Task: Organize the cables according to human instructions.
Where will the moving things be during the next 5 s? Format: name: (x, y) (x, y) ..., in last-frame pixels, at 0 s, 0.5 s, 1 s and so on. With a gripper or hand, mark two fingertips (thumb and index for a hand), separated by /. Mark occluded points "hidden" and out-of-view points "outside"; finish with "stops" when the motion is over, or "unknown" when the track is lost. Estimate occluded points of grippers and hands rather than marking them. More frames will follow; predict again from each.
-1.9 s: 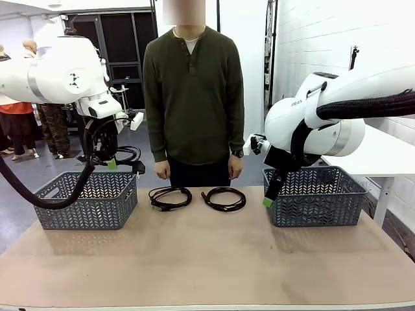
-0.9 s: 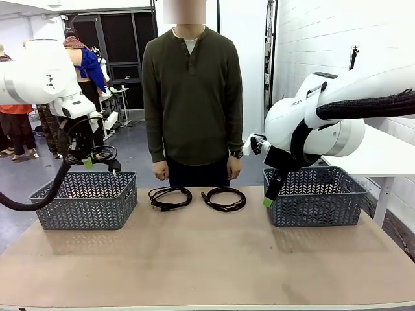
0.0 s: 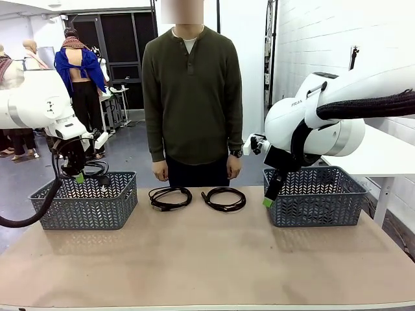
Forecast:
coiled black power cable: (90, 171) (92, 179) (94, 183) (93, 213) stops
hand on the right: (228, 176)/(230, 179) (228, 177)/(230, 179) (229, 176)/(231, 179) (229, 177)/(231, 179) (228, 177)/(230, 179) (228, 176)/(230, 179) (228, 176)/(230, 178) (228, 175)/(230, 178) (228, 175)/(230, 178) (230, 176)/(232, 178) (241, 173)/(245, 176)
robot's left gripper: (81, 182)/(83, 179) (83, 190)/(85, 187) (86, 193)/(87, 190) (83, 192)/(88, 185) (79, 188)/(88, 174) (78, 188)/(87, 174) (79, 187)/(88, 174) (95, 185)/(99, 171) (108, 205)/(112, 190) (116, 218)/(119, 200) (115, 217)/(118, 199)

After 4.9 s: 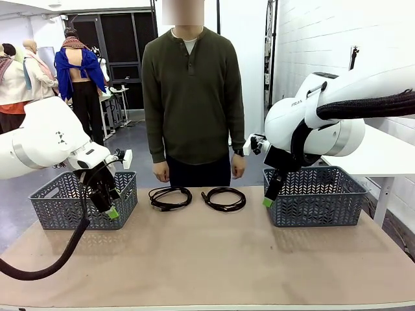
hand on the left: (168, 180)/(164, 182) (172, 179)/(168, 181) (176, 176)/(173, 178) (181, 179)/(178, 180) (179, 178)/(175, 180) (170, 179)/(167, 181) (166, 179)/(163, 181) stops
hand on the right: (233, 176)/(235, 179) (274, 163)/(285, 166) (292, 160)/(307, 165) (294, 160)/(309, 165) (290, 161)/(307, 166) (287, 162)/(304, 167) stops
robot's right gripper: (274, 187)/(266, 204) (274, 187)/(266, 204) (274, 187)/(266, 204) (274, 187)/(266, 204) (274, 187)/(266, 204) (265, 178)/(255, 194) (241, 175)/(229, 187) (232, 176)/(219, 189) (232, 175)/(219, 188) (230, 179)/(217, 191) (222, 188)/(209, 200)

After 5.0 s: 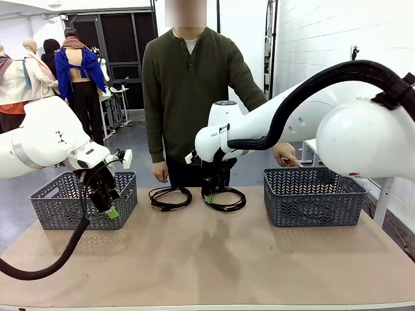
coiled black cable: (224, 199) (224, 199) (224, 199) (224, 199) (224, 199) (224, 199) (222, 198) (220, 196) (221, 187) (225, 175) (237, 169)
hand on the right: (285, 163)/(303, 167) (285, 163)/(303, 167) (285, 163)/(303, 167) (285, 163)/(303, 167) (285, 163)/(303, 167) (285, 163)/(303, 167) (285, 163)/(303, 167) (285, 163)/(303, 167) (285, 163)/(302, 167) (274, 165)/(289, 169) (250, 170)/(258, 174)
robot's right gripper: (222, 188)/(209, 200) (220, 190)/(209, 200) (220, 194)/(209, 205) (219, 197)/(208, 207) (218, 197)/(206, 208) (218, 200)/(208, 210) (214, 203)/(210, 207) (213, 203)/(211, 204) (212, 193)/(210, 194) (216, 177)/(215, 179) (237, 171)/(237, 172)

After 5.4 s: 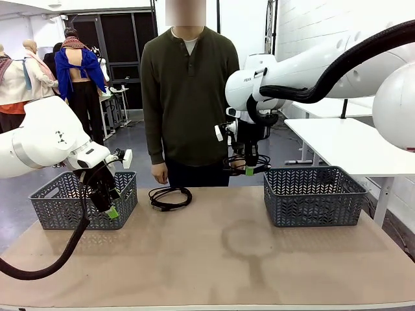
coiled black cable: (246, 165) (246, 164) (268, 159) (281, 164) (295, 168) (305, 172) (303, 181) (303, 196) (303, 204) stops
robot's right gripper: (249, 173)/(249, 175) (249, 172)/(249, 174) (267, 167)/(268, 169) (299, 174)/(300, 175) (309, 181)/(310, 183) (309, 183)/(310, 185) (307, 180)/(308, 183) (305, 177)/(310, 187) (305, 170)/(311, 184) (305, 170)/(311, 183) (298, 161)/(297, 172)

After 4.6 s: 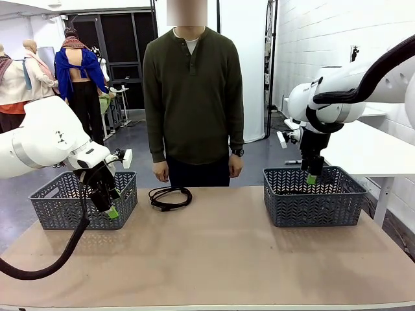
hand on the left: (168, 179)/(164, 181) (167, 179)/(163, 181) (168, 179)/(164, 181) (168, 179)/(164, 181) (168, 179)/(165, 181) (136, 169)/(127, 173) (118, 164)/(105, 168) (119, 164)/(106, 168) (118, 164)/(104, 168) (112, 165)/(99, 170) (108, 166)/(95, 171)
hand on the right: (230, 175)/(231, 178) (230, 175)/(231, 178) (230, 175)/(232, 178) (231, 175)/(233, 178) (231, 175)/(233, 178) (234, 176)/(236, 179) (243, 176)/(244, 179) (253, 177)/(254, 180) (250, 177)/(251, 181) (236, 176)/(237, 179) (229, 175)/(231, 177)
robot's left gripper: (115, 217)/(118, 199) (115, 217)/(118, 199) (115, 217)/(118, 199) (115, 217)/(118, 199) (115, 217)/(118, 199) (115, 217)/(118, 199) (115, 217)/(118, 199) (115, 217)/(118, 199) (115, 217)/(118, 199) (125, 214)/(127, 197) (155, 201)/(152, 187)
robot's right gripper: (304, 170)/(310, 183) (294, 160)/(293, 171) (282, 171)/(275, 184) (276, 185)/(268, 202) stops

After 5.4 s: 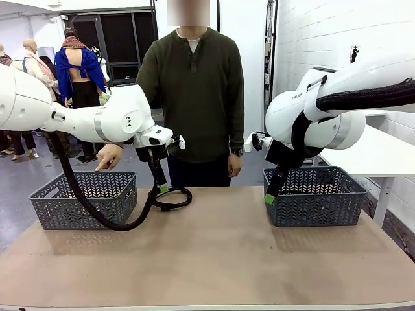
robot's left gripper: (165, 192)/(160, 180) (166, 192)/(161, 180) (167, 192)/(161, 180) (178, 194)/(169, 184) (189, 198)/(177, 189) (188, 204)/(177, 195) (190, 207)/(180, 197) (190, 212)/(181, 201) (191, 212)/(182, 200) (191, 213)/(184, 203) (189, 211)/(186, 207)

